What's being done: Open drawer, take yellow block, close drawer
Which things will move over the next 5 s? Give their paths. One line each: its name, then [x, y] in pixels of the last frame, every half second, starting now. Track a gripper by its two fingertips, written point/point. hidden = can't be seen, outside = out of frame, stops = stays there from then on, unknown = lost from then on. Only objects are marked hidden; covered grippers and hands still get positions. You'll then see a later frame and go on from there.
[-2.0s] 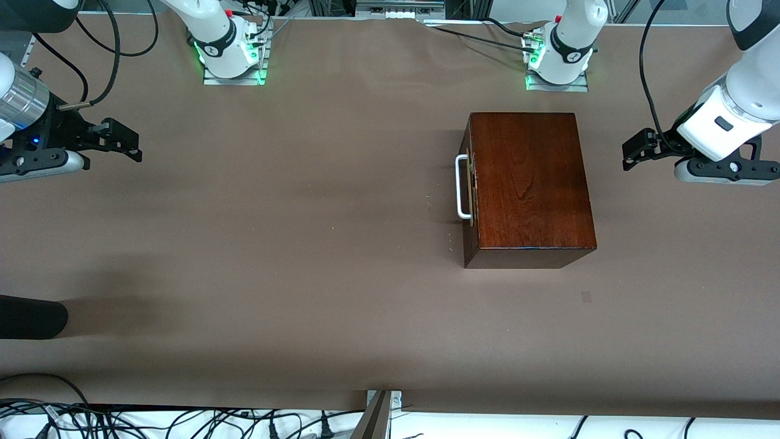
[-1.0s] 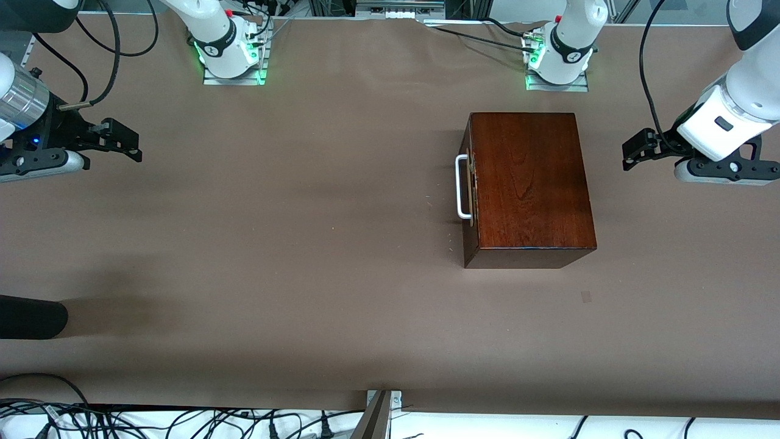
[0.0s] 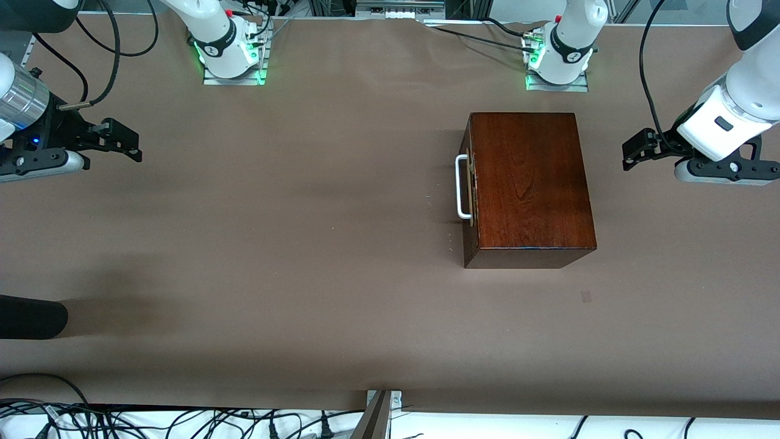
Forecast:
wooden drawer with white handle: [517, 188] [517, 188] [517, 188] [517, 188] [517, 188] [517, 188] [517, 188] [517, 188] [516, 188] [511, 188] [495, 188]
robot's left gripper: [626, 165]/[674, 168] [625, 165]/[674, 168] [624, 165]/[673, 168] [572, 163]/[617, 168] [466, 172]/[509, 172] [420, 177]/[457, 176] [433, 190]/[468, 188] [434, 187]/[468, 184] [431, 187]/[464, 183] [425, 190]/[457, 187] [406, 192]/[439, 187]

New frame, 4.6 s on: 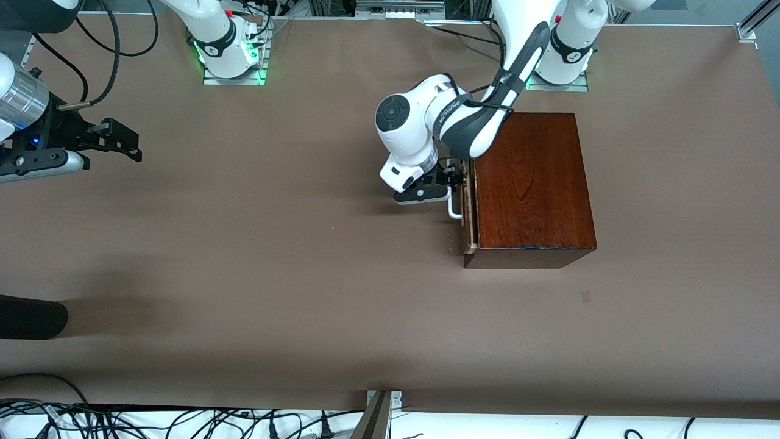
wooden drawer with white handle: [509, 188] [490, 188] [475, 188] [470, 188] stops
yellow block: hidden [462, 167] [448, 167] [443, 166] stops
robot's left gripper: [419, 191]/[452, 187] [401, 193]/[433, 187] [386, 194]/[418, 188] [381, 191]/[414, 186] [371, 183]/[404, 178] [371, 176]/[406, 173] [431, 183]/[473, 180] [545, 197]/[593, 199] [616, 172]/[664, 174] [649, 158]/[696, 155] [642, 159]/[689, 158]
robot's right gripper: [90, 165]/[138, 158] [90, 165]/[138, 158] [90, 165]/[138, 158] [90, 165]/[138, 158] [90, 165]/[138, 158] [90, 165]/[138, 158] [97, 162]/[144, 154] [141, 163]/[188, 149] [211, 169]/[250, 145] [323, 165]/[348, 133] [417, 158]/[425, 125]

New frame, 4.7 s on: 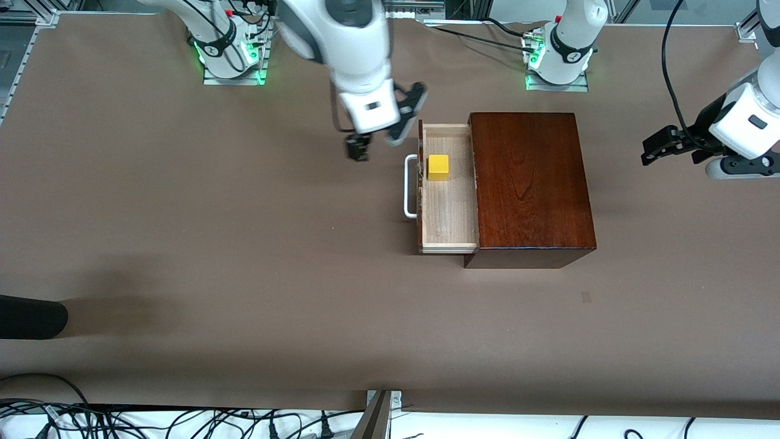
yellow block: [438, 167] [438, 167] [438, 167] [438, 167] [438, 167] [438, 167] [436, 164] [431, 155] [392, 169] [308, 189] [229, 202]
robot's left gripper: [645, 160]/[691, 158] [642, 159]/[689, 158] [642, 159]/[689, 158] [642, 159]/[689, 158] [641, 159]/[688, 158] [641, 159]/[688, 158] [641, 159]/[688, 158] [641, 159]/[688, 158] [641, 159]/[688, 158] [641, 159]/[688, 158] [624, 152]/[672, 154]
robot's right gripper: [366, 158]/[384, 126] [431, 164]/[434, 132] [433, 157]/[433, 126] [435, 167]/[435, 136] [440, 178]/[440, 149] [439, 178]/[439, 156] [439, 177]/[439, 160] [436, 165]/[438, 146] [387, 177]/[398, 155] [297, 203]/[316, 180] [212, 211]/[235, 193]

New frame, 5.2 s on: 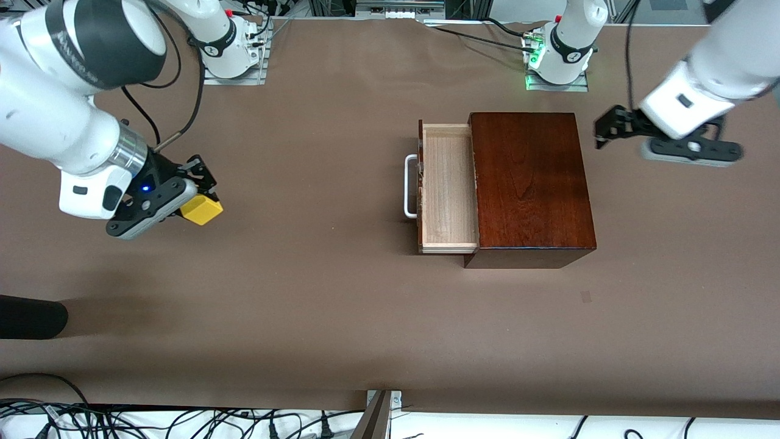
wooden drawer with white handle: [464, 188] [464, 188] [464, 188] [464, 188] [467, 188] [469, 188] [475, 188] [499, 188] [517, 188] stops
yellow block: [201, 209] [204, 209] [207, 210] [210, 211] [212, 211] stops
robot's left gripper: [598, 143]/[647, 149] [509, 132]/[553, 149] [435, 134]/[468, 162] [379, 141]/[395, 177] [378, 164]/[379, 197] [391, 179]/[388, 210] [408, 188]/[404, 219] [436, 180]/[432, 213] [448, 176]/[446, 209] [454, 176]/[453, 210] [432, 167]/[446, 201]
robot's right gripper: [190, 215]/[213, 199] [193, 212]/[215, 204] [195, 215]/[215, 211] [201, 214]/[220, 212] [208, 212]/[226, 211] [205, 212]/[223, 211] [208, 212]/[225, 212] [193, 216]/[224, 215] [143, 197]/[181, 195] [104, 155]/[147, 151] [85, 142]/[132, 138]

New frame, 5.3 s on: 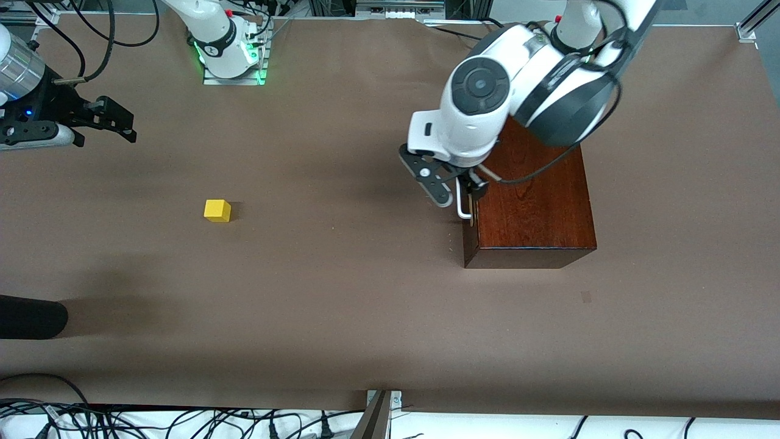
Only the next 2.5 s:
robot's left gripper: [441, 159]/[467, 191] [535, 188]/[575, 214] [625, 199]/[675, 216] [661, 165]/[711, 168] [651, 146]/[700, 147] [647, 152]/[696, 153]

